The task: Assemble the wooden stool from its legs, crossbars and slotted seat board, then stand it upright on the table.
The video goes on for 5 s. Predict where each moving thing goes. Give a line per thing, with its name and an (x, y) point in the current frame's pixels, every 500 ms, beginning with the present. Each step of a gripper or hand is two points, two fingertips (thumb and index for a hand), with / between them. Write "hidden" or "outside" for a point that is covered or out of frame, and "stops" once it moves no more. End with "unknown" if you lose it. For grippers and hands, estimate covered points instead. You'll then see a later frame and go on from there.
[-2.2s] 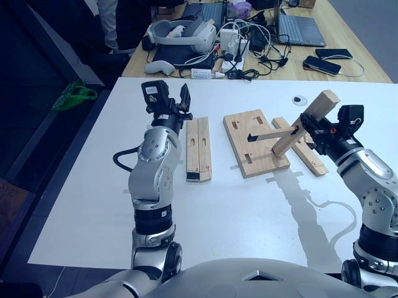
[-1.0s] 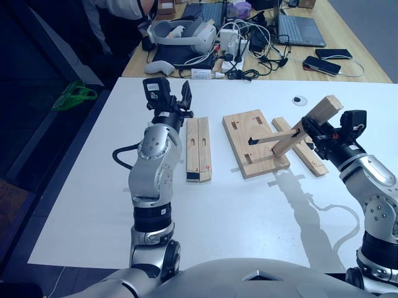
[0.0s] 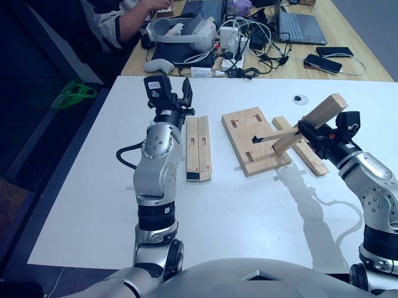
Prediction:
slotted wooden seat board: (256, 141) (256, 141) (256, 141) (254, 139) (250, 135) (249, 132) stops
wooden stool leg: (308, 125) (308, 125) (308, 125) (303, 126) (295, 124) (292, 119) stops
black-tipped wooden crossbar: (277, 135) (278, 135) (278, 135) (272, 133) (262, 128) (259, 123) stops
left gripper: (165, 78)/(187, 77) (165, 78)/(187, 77) (163, 80)/(186, 80) (160, 85)/(183, 85) (161, 83)/(185, 84) (160, 92)/(182, 93) (159, 113)/(179, 117) (166, 134)/(184, 140) (175, 142)/(191, 150) (183, 151)/(199, 159) (183, 158)/(197, 166)
right gripper: (298, 122)/(315, 117) (313, 55)/(338, 52) (322, 6)/(355, 5) (300, 39)/(330, 35) (271, 46)/(297, 43) (281, 1)/(307, 2) (369, 30)/(384, 31) (302, 120)/(324, 121) (281, 125)/(302, 122) (261, 130)/(279, 124) (259, 130)/(278, 124)

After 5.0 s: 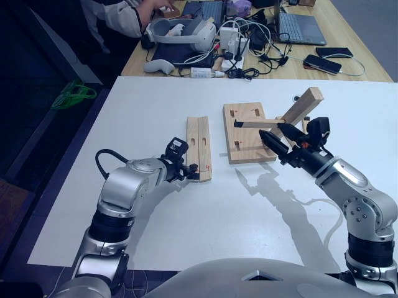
wooden leg with black tip: (193, 149) (185, 148) (185, 147) (184, 144) (183, 142) (153, 45) (166, 2) (210, 9) (239, 21) (251, 32) (251, 33)
left gripper: (183, 158)/(197, 166) (172, 159)/(185, 166) (175, 162)/(192, 168) (173, 161)/(187, 165) (170, 160)/(183, 163) (142, 86)/(161, 87) (152, 37)/(177, 39) (188, 38)/(214, 44) (209, 57)/(233, 67) (219, 67)/(240, 79) (220, 84)/(239, 99)
right gripper: (259, 130)/(278, 124) (259, 129)/(278, 122) (257, 129)/(276, 124) (258, 122)/(277, 117) (258, 114)/(277, 110) (254, 101)/(274, 97) (248, 42)/(270, 42) (235, 4)/(256, 3) (222, 20)/(241, 18) (221, 36)/(235, 34) (225, 39)/(236, 37)
hand on the left: (168, 2)/(174, 8) (169, 2)/(175, 6) outside outside (160, 6)/(165, 9) outside (167, 1)/(174, 2) (164, 0)/(171, 1) (169, 1)/(175, 3) (172, 1)/(178, 4) outside

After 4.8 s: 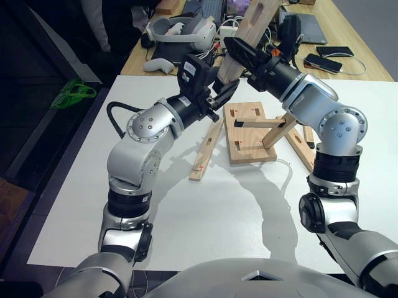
wooden leg with black tip: (250, 32) (252, 34) (286, 71) (277, 112) (269, 133) (269, 143) (272, 143) (257, 124) (202, 59) (193, 73) (198, 109)
left gripper: (219, 67)/(240, 79) (221, 109)/(237, 128) (213, 24)/(226, 35) (256, 73)/(267, 91) (278, 97)/(292, 117) (287, 111)/(297, 126) (285, 115)/(290, 124) (265, 92)/(270, 99) (186, 19)/(194, 20) (169, 38)/(180, 39) (171, 83)/(185, 85)
right gripper: (224, 39)/(235, 37) (226, 40)/(237, 39) (250, 119)/(249, 112) (259, 167)/(256, 158) (260, 180)/(257, 171) (266, 185)/(262, 175) (271, 182)/(268, 172) (277, 163)/(275, 140) (342, 32)/(359, 26) (337, 32)/(356, 32) (311, 73)/(327, 71)

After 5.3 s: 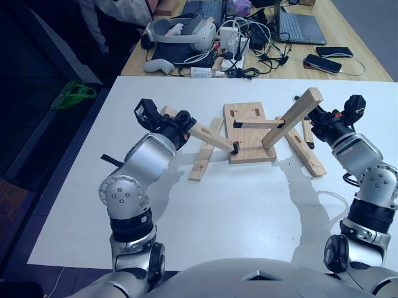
slotted wooden seat board: (249, 132) (246, 130) (246, 130) (245, 131) (245, 131) (248, 133) (255, 135) (261, 137) (262, 137) (264, 137) (266, 138)
wooden stool leg: (292, 119) (280, 122) (277, 124) (275, 124) (272, 125) (273, 127) (278, 132) (285, 133) (286, 133) (290, 134) (294, 135)
black-tipped wooden crossbar: (259, 124) (248, 121) (244, 120) (242, 120) (239, 121) (242, 121) (248, 122) (253, 125) (254, 124) (258, 126) (262, 128)
wooden leg with black tip: (201, 131) (203, 122) (203, 109) (203, 113) (205, 112) (213, 110) (224, 109) (229, 110) (231, 109) (233, 111) (236, 113)
small cardboard box: hidden hidden (112, 31) (111, 54) (103, 48) (101, 34) (104, 34) (98, 42) (96, 42) (100, 47) (103, 52)
left gripper: (172, 110)/(188, 112) (177, 101)/(193, 101) (179, 84)/(198, 86) (186, 89)/(204, 93) (192, 89)/(208, 94) (205, 85)/(218, 92) (220, 83)/(231, 91) (225, 86)/(236, 94) (224, 91)/(238, 96) (227, 96)/(241, 102) (231, 102)/(244, 109)
right gripper: (296, 97)/(309, 95) (298, 99)/(308, 96) (298, 97)/(307, 94) (302, 92)/(310, 91) (300, 91)/(308, 90) (297, 90)/(305, 88) (294, 87)/(302, 86) (295, 87)/(303, 86) (294, 88)/(302, 87) (295, 90)/(303, 88) (296, 91)/(304, 90)
hand on the left: outside outside (99, 34)/(116, 45) (95, 44)/(101, 60) (87, 42)/(98, 55) (76, 34)/(96, 47) (81, 29)/(99, 42) (81, 37)/(99, 50) (80, 45)/(97, 52) (83, 47)/(94, 57) (86, 49)/(90, 62)
hand on the right: outside outside (123, 17)/(133, 32) (117, 39)/(126, 49) (116, 41)/(117, 52) (121, 41)/(113, 52) (124, 41)/(114, 50) (118, 34)/(113, 40) (118, 30)/(114, 39) (120, 34)/(119, 44) (122, 38)/(124, 48)

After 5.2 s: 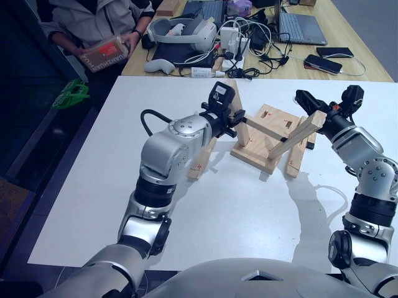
slotted wooden seat board: (266, 138) (267, 138) (266, 137) (266, 138) (269, 139) (267, 138) (257, 133) (248, 127) (252, 130) (256, 135) (256, 139)
wooden stool leg: (296, 135) (294, 135) (289, 135) (290, 136) (295, 138) (292, 137) (284, 132) (277, 127) (281, 128) (282, 133) (276, 137)
black-tipped wooden crossbar: (264, 129) (262, 129) (258, 127) (258, 129) (262, 131) (260, 130) (252, 125) (246, 120) (249, 123) (250, 127) (246, 130)
wooden leg with black tip: (237, 114) (237, 112) (235, 110) (235, 110) (238, 112) (236, 111) (228, 106) (221, 101) (224, 106) (225, 110) (223, 110)
small cardboard box: (104, 54) (79, 73) (44, 123) (29, 149) stops
left gripper: (232, 104)/(245, 111) (230, 100)/(243, 106) (226, 88)/(240, 93) (227, 83)/(241, 88) (230, 84)/(243, 89) (228, 83)/(242, 88) (221, 79)/(234, 84) (214, 75)/(228, 79) (217, 80)/(230, 85) (214, 80)/(230, 86) (206, 74)/(224, 81)
right gripper: (296, 92)/(304, 90) (297, 91)/(305, 90) (308, 110)/(317, 106) (311, 135)/(320, 126) (300, 144)/(309, 131) (296, 143)/(306, 130) (288, 137)/(298, 125) (281, 131)/(292, 122) (285, 133)/(296, 124) (284, 141)/(293, 129) (275, 151)/(284, 137)
hand on the left: (87, 50)/(89, 64) (64, 66)/(69, 76) (64, 97)/(69, 102) (87, 103)/(90, 111) (119, 61)/(123, 65) (152, 21)/(158, 17) (162, 19)/(168, 16) (171, 7)/(178, 6) (175, 2)/(181, 1) stops
hand on the right: (123, 39)/(126, 50) (85, 37)/(76, 36) (87, 65)/(83, 71) (110, 78)/(111, 88) outside outside outside outside outside outside outside

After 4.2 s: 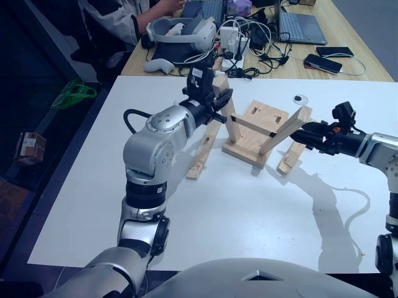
slotted wooden seat board: (256, 133) (256, 137) (256, 140) (254, 145) (250, 150) (248, 153) (250, 153) (250, 151) (250, 149) (246, 144) (241, 141)
wooden stool leg: (285, 130) (280, 135) (274, 139) (257, 143) (233, 147) (219, 149) (219, 149) (215, 143) (210, 136) (204, 114) (201, 98)
black-tipped wooden crossbar: (252, 125) (249, 128) (245, 131) (235, 130) (222, 127) (214, 125) hidden hidden (218, 117) (221, 104) (224, 94)
wooden leg with black tip: (227, 110) (224, 110) (222, 110) (217, 109) (211, 107) (207, 105) (208, 104) (212, 101) (218, 97) (232, 86) (243, 80)
wooden leg marked 4: (203, 148) (203, 148) (203, 148) (201, 148) (196, 147) (193, 147) (193, 147) hidden hidden (192, 145) (192, 145)
left gripper: (220, 84)/(233, 89) (211, 78)/(228, 84) (202, 71)/(222, 79) (191, 66)/(212, 71) (177, 61)/(198, 60) (190, 70)/(211, 70) (244, 102)/(264, 111) (237, 124)/(255, 136) (216, 143)/(231, 156) (211, 119)/(228, 128) (213, 96)/(230, 103)
right gripper: (289, 135)/(298, 125) (281, 145)/(290, 133) (272, 156)/(281, 140) (274, 161)/(280, 144) (283, 164)/(286, 144) (283, 160)/(286, 139) (271, 145)/(278, 127) (271, 136)/(281, 118) (275, 128)/(287, 111) (283, 132)/(295, 115) (288, 137)/(301, 121)

